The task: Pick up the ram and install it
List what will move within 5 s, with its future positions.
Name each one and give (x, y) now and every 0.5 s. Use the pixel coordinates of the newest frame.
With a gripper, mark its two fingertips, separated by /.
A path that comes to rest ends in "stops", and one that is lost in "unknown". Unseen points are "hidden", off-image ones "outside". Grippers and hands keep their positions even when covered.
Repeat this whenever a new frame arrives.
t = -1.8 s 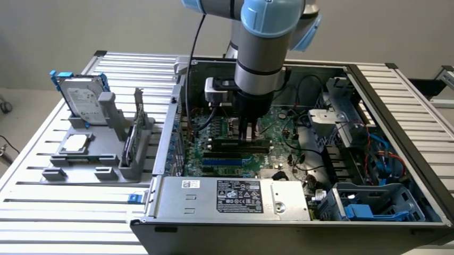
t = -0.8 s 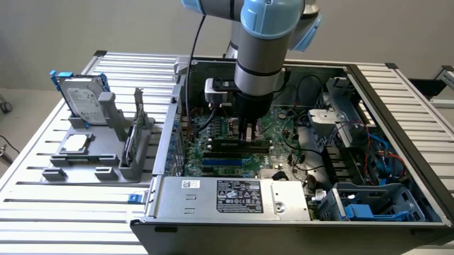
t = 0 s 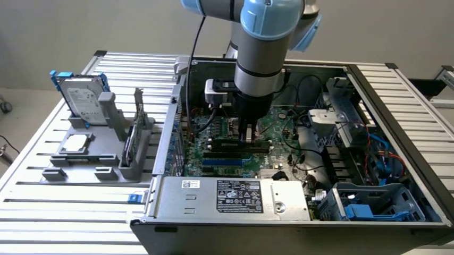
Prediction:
gripper: (241, 143)/(242, 144) (241, 143)/(242, 144) (241, 143)/(242, 144) (242, 143)/(242, 145) (242, 143)/(242, 145) (242, 142)/(242, 146) (242, 137)/(243, 143) (243, 131)/(243, 137) stops

